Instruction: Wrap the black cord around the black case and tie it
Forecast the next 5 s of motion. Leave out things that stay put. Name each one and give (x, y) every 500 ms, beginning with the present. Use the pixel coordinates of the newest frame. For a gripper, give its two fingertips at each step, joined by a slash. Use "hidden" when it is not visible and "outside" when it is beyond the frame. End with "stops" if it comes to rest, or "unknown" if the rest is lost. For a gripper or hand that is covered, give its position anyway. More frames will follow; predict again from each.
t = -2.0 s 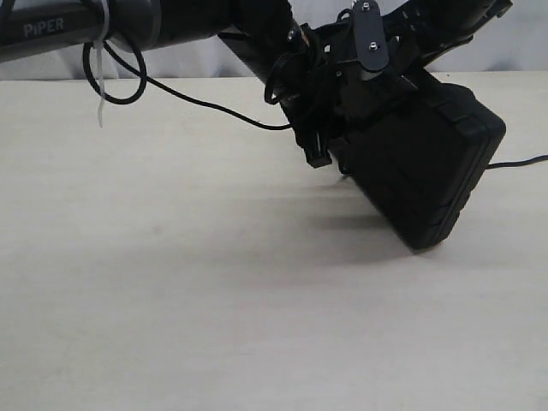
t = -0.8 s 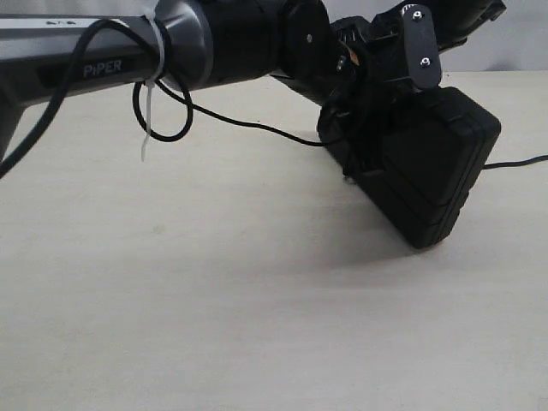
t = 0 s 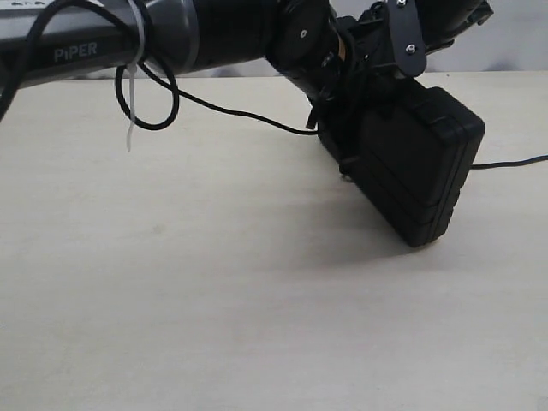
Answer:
black case: (403, 152) (403, 152) (400, 157) (382, 181) (364, 205) (357, 215) stops
black cord: (476, 166) (476, 166) (472, 168) (450, 174) (428, 181) (420, 184) (420, 184) (420, 171) (421, 168) (421, 171) (419, 173)
robot's left gripper: (355, 100)/(359, 117) (380, 105)/(380, 106) (345, 93)/(352, 136) (186, 54)/(210, 90) (308, 160)/(323, 192) (377, 195)/(385, 246) (373, 215)/(377, 233) (376, 177)/(376, 178) (377, 186)/(377, 188) (376, 191)/(377, 193) (376, 191)/(376, 193)
robot's right gripper: (377, 70)/(392, 68) (376, 70)/(392, 68) (376, 73)/(392, 70) (332, 136)/(342, 137) (378, 82)/(405, 82) (426, 80)/(455, 82) (427, 76)/(456, 78) (533, 116)/outside (527, 131)/(546, 148) (530, 137)/outside (524, 150)/(527, 152)

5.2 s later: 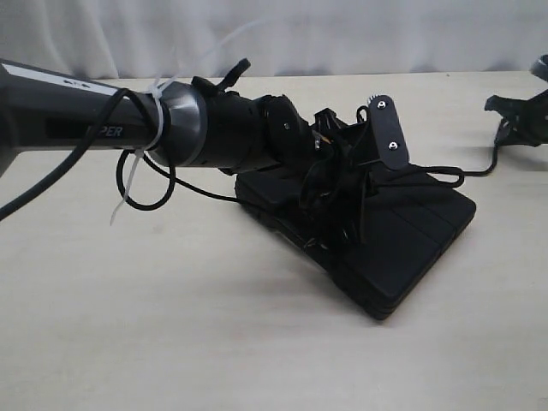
black case: (357, 215) (357, 215) (357, 215) (354, 216) (340, 221) (319, 223) (314, 223) stops
black cord: (418, 174) (411, 171) (415, 167) (410, 166) (389, 160) (387, 184) (391, 191) (391, 191) (389, 191) (385, 190) (384, 186)
robot's left gripper: (376, 191)/(376, 193) (375, 185)/(376, 187) (375, 181)/(376, 183) (375, 181)/(376, 183) (334, 134)/(347, 168) (317, 154)/(324, 193) (318, 152)/(324, 190) (319, 147)/(327, 185) (319, 145)/(327, 183) (318, 161)/(321, 182) (307, 161)/(307, 189)
robot's right gripper: (494, 145)/(496, 146) (459, 142)/(461, 142) (491, 146)/(499, 148) (465, 173)/(472, 175) (428, 215)/(430, 216) (406, 207)/(408, 208) (509, 178)/(542, 196) (515, 167)/(543, 184) (484, 181)/(487, 182) (469, 179)/(472, 179) (464, 181)/(466, 181)

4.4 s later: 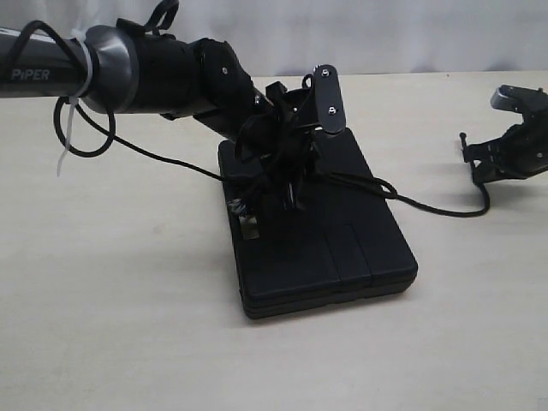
black cord: (385, 191) (384, 187) (384, 183) (385, 176) (382, 176) (380, 175) (384, 174) (379, 156) (357, 150) stops
robot's left gripper: (319, 159)/(322, 183) (307, 157)/(306, 196) (308, 173)/(308, 182) (318, 138)/(318, 138) (298, 149)/(301, 184) (297, 161)/(297, 169) (307, 168)/(307, 170) (322, 136)/(323, 137) (296, 117)/(297, 118) (301, 124)/(302, 124) (299, 122)/(300, 123)
robot's right gripper: (475, 178)/(477, 178) (464, 180)/(466, 181) (464, 180)/(466, 181) (441, 144)/(443, 143) (439, 147)/(441, 145) (435, 143)/(437, 142) (435, 143)/(437, 142) (433, 139)/(435, 138) (414, 173)/(416, 171) (380, 188)/(381, 187) (381, 174)/(386, 170)

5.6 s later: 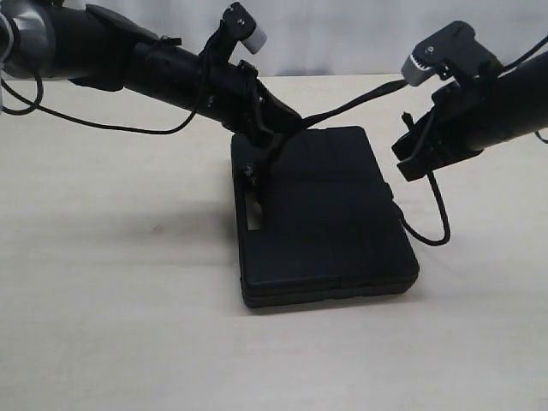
black cord: (363, 147) (361, 153) (360, 154) (360, 151) (360, 154) (348, 154) (348, 154) (342, 149) (339, 155) (335, 150) (360, 175)
robot's left gripper: (302, 124)/(302, 125) (296, 149)/(296, 150) (293, 151)/(293, 152) (299, 134)/(299, 135) (299, 134)/(299, 135) (299, 134)/(300, 135) (299, 134)/(300, 135) (299, 134)/(300, 135) (295, 145)/(295, 146) (263, 115)/(263, 116) (263, 116)/(264, 117)
robot's right gripper: (394, 157)/(397, 155) (379, 136)/(381, 134) (369, 157)/(374, 152) (371, 159)/(379, 150) (390, 184)/(411, 164) (411, 235)/(439, 207) (429, 235)/(448, 219) (412, 196)/(414, 192) (377, 200)/(378, 197) (363, 195)/(378, 172) (425, 117)/(466, 89)

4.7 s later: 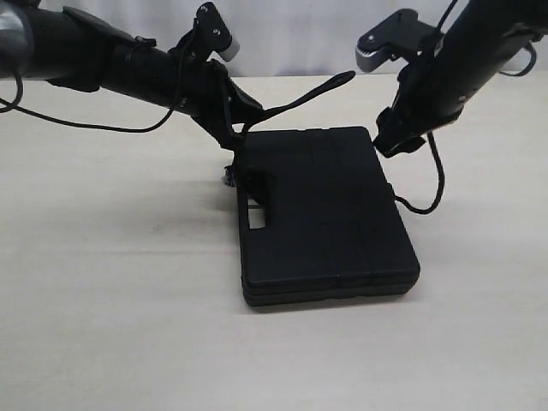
black cord: (334, 146) (377, 195) (378, 195) (370, 183) (362, 171) (354, 162) (351, 156) (350, 152) (339, 142) (326, 132) (330, 142)
robot's left gripper: (262, 115)/(262, 116) (263, 116)/(264, 117) (266, 118)/(266, 119) (268, 120)/(268, 121) (269, 121)/(269, 122) (270, 122)/(270, 122) (271, 123)/(271, 123) (271, 123)/(271, 123) (272, 117)/(272, 118) (275, 106)/(275, 106) (276, 131)/(276, 131)
robot's right gripper: (379, 157)/(407, 128) (444, 115)/(491, 90) (513, 292)/(545, 259) (530, 304)/(537, 294) (480, 180)/(502, 167) (452, 182)/(485, 185) (442, 174)/(464, 178) (435, 169)/(438, 168) (415, 166)/(417, 164) (394, 165)/(397, 163) (380, 163)/(382, 160)

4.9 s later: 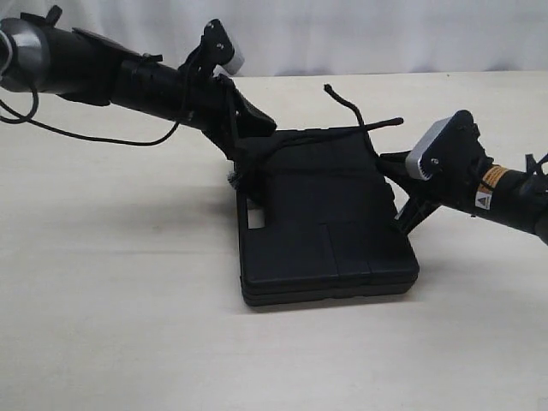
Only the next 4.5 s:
black cord: (330, 141) (330, 146) (327, 134) (332, 134) (331, 123) (330, 112) (319, 102) (309, 98) (314, 110) (323, 126)
robot's left gripper: (275, 130)/(275, 130) (292, 142)/(292, 142) (299, 108)/(303, 119) (305, 135)/(309, 163) (316, 147)/(317, 151) (307, 118)/(309, 120) (282, 99)/(284, 101) (278, 97)/(280, 98) (292, 112)/(294, 114) (309, 150)/(309, 153)
robot's right gripper: (381, 164)/(383, 161) (375, 152)/(377, 149) (367, 127)/(369, 124) (372, 130)/(375, 128) (372, 130)/(375, 128) (373, 131)/(375, 129) (363, 149)/(365, 146) (359, 153)/(361, 150) (358, 138)/(360, 135) (358, 136)/(360, 133)

